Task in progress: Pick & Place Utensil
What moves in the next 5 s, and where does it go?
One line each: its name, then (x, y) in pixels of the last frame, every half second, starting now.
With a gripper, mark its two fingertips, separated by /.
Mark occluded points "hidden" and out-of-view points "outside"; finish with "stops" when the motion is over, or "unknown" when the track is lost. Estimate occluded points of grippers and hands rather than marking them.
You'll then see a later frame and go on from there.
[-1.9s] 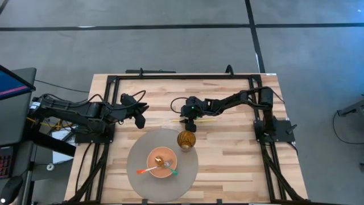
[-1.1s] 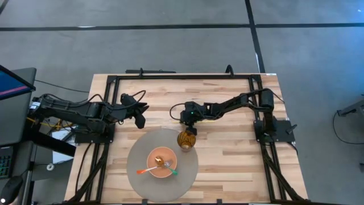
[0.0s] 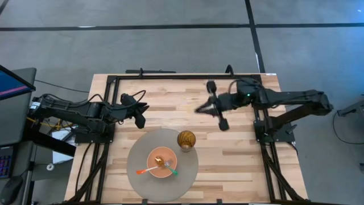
yellow straw: (200, 113) (189, 124) (177, 136) (171, 140) (173, 141) (179, 143) stops
robot's left gripper: (148, 104)/(149, 106) (148, 104)/(149, 106) (148, 104)/(149, 106) (148, 104)/(149, 106) (148, 104)/(149, 106) (148, 104)/(149, 106) (144, 100)/(145, 102) (135, 101)/(136, 103) (136, 110)/(137, 113) stops
robot's right gripper: (195, 112)/(195, 111) (182, 146)/(182, 146) (171, 146)/(171, 146) (167, 142)/(167, 142) (167, 142)/(165, 140) (179, 134)/(177, 133) (195, 107)/(194, 106) (217, 107)/(217, 107) (229, 115)/(229, 115) (233, 115)/(233, 115) (229, 110)/(229, 110)

